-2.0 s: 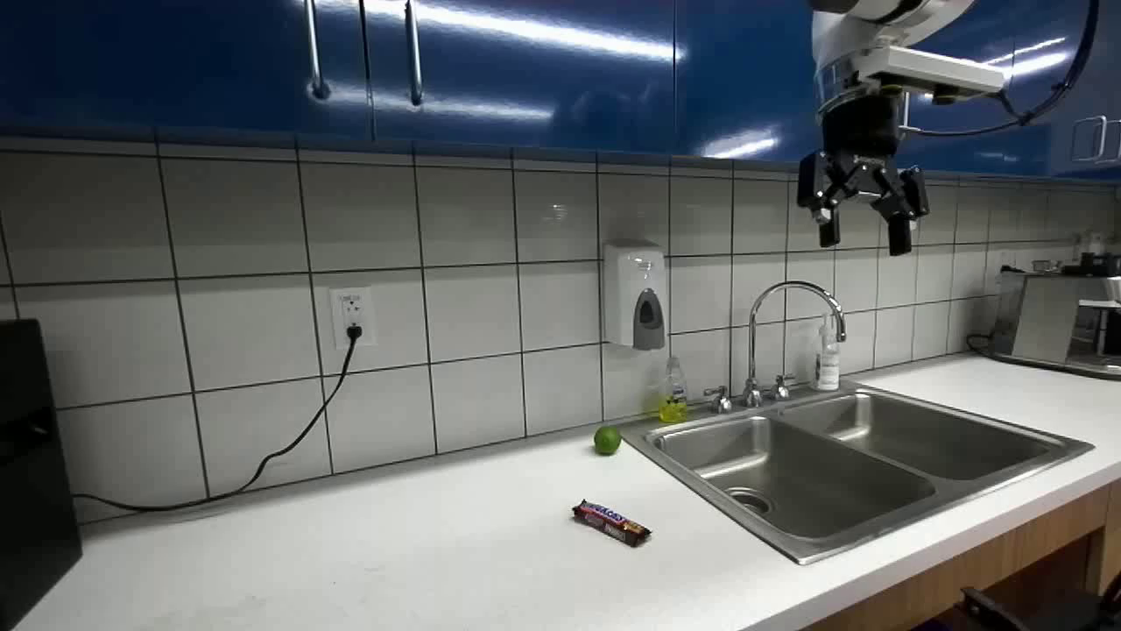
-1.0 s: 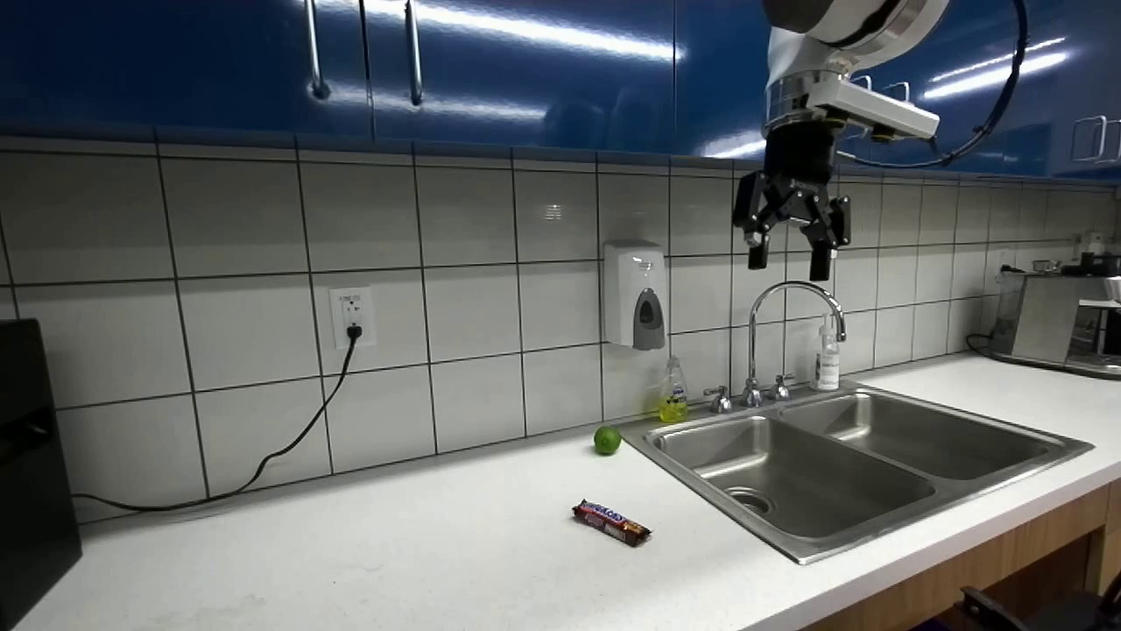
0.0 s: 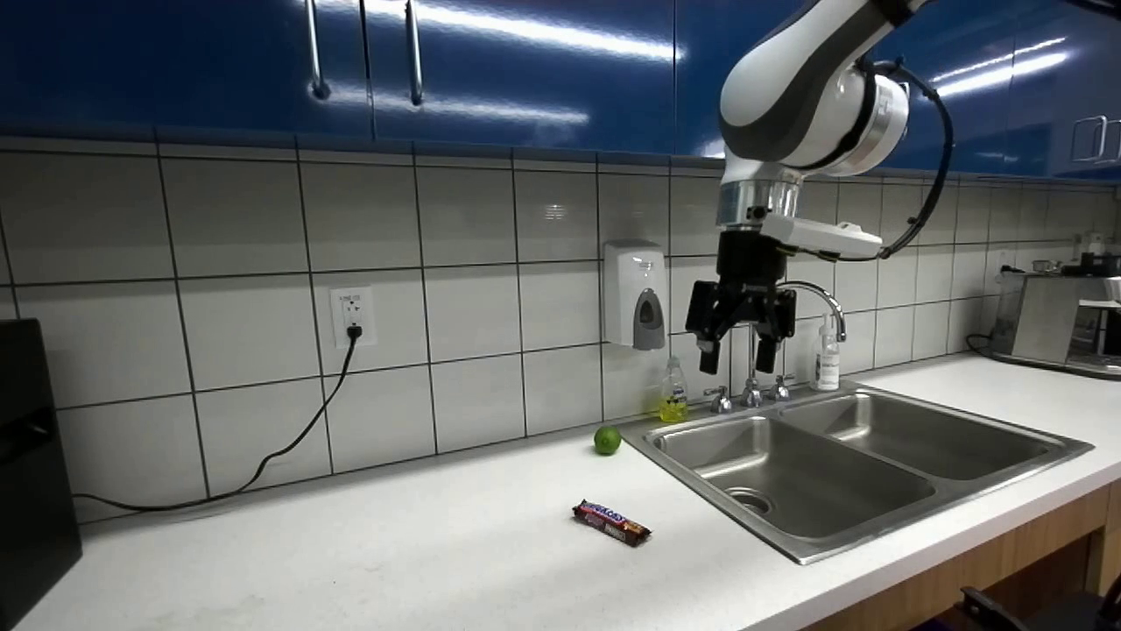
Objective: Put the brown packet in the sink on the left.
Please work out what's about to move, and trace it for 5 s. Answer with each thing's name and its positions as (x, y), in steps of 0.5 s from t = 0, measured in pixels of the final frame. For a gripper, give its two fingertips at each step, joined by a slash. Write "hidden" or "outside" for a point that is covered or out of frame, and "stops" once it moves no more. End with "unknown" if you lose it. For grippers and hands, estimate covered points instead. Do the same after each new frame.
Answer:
gripper: (760, 370)/(712, 373) (735, 420)/(690, 429) (702, 455)/(659, 469) (665, 474)/(622, 489) (647, 483)/(606, 499) (639, 491)/(600, 508) (636, 496)/(601, 516) (634, 501)/(601, 524) stops

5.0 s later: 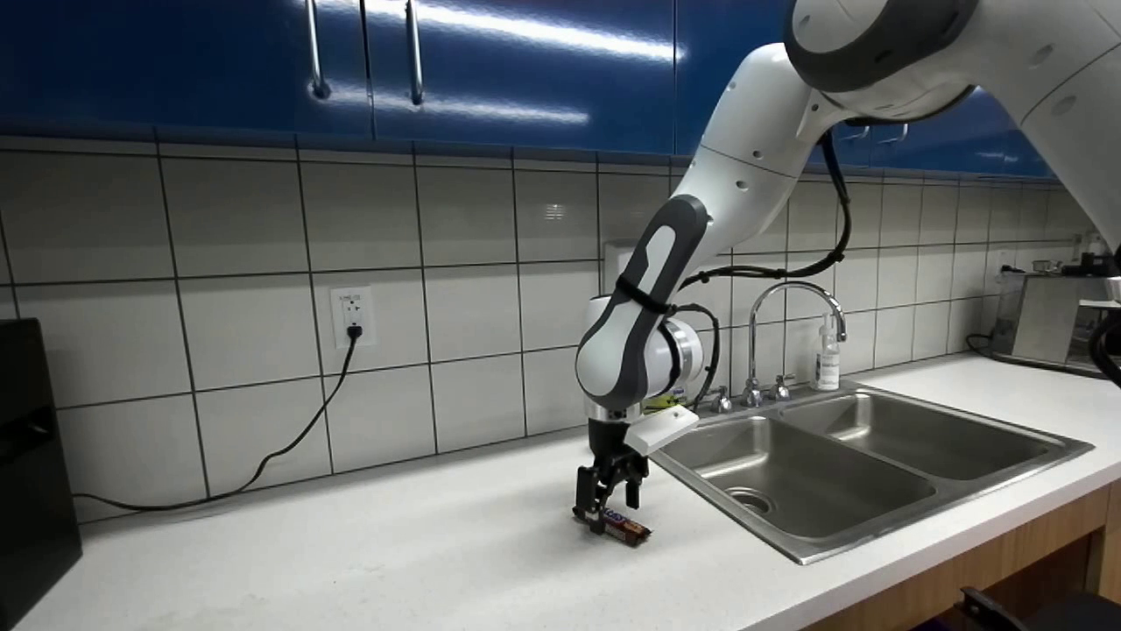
brown candy bar packet: (611, 522) (611, 522) (611, 522) (608, 517) (603, 493) (622, 460) (673, 440) (725, 421) (761, 429) (784, 460) (801, 489)
gripper: (629, 506)/(600, 531) (626, 512)/(600, 534) (616, 523)/(607, 531) (611, 519)/(606, 523) (604, 495)/(598, 499) (623, 463)/(617, 467) (671, 437)/(665, 439) (727, 418)/(720, 420) (777, 423)/(769, 423) (799, 462)/(790, 462) (802, 492)/(794, 492)

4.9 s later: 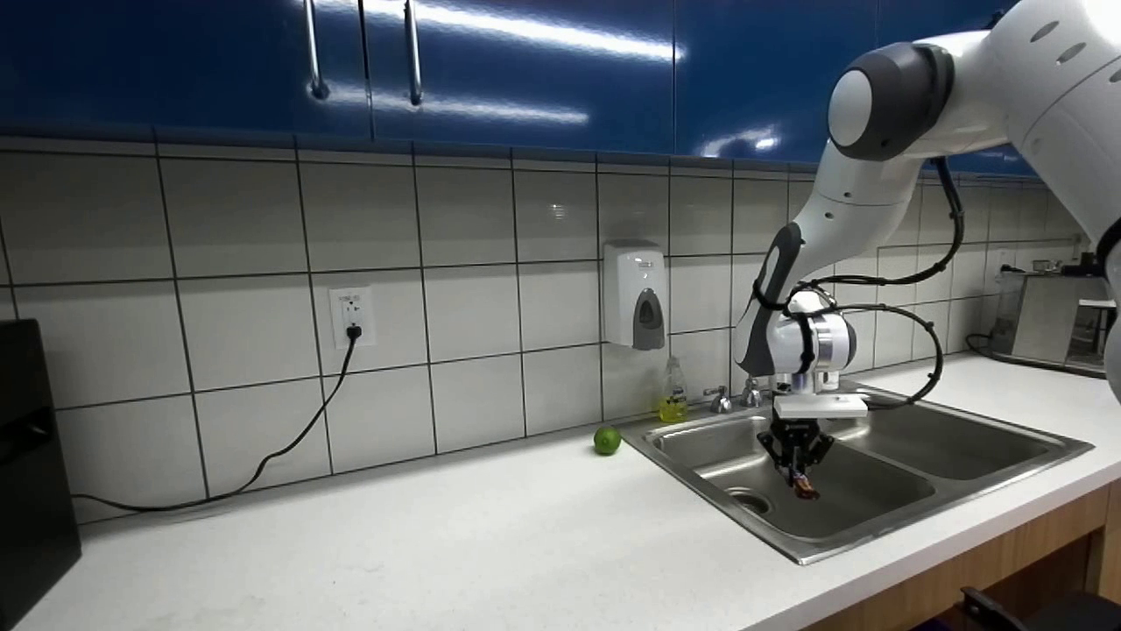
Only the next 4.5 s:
brown candy bar packet: (799, 482) (806, 506) (809, 522) (810, 530) stops
gripper: (800, 484)/(792, 485) (809, 510)/(800, 510) (815, 530)/(806, 530) (815, 535)/(806, 535) (823, 535)/(798, 535) (823, 518)/(775, 518) (807, 489)/(760, 489) (806, 451)/(760, 453) (817, 440)/(770, 442) (825, 423)/(780, 428)

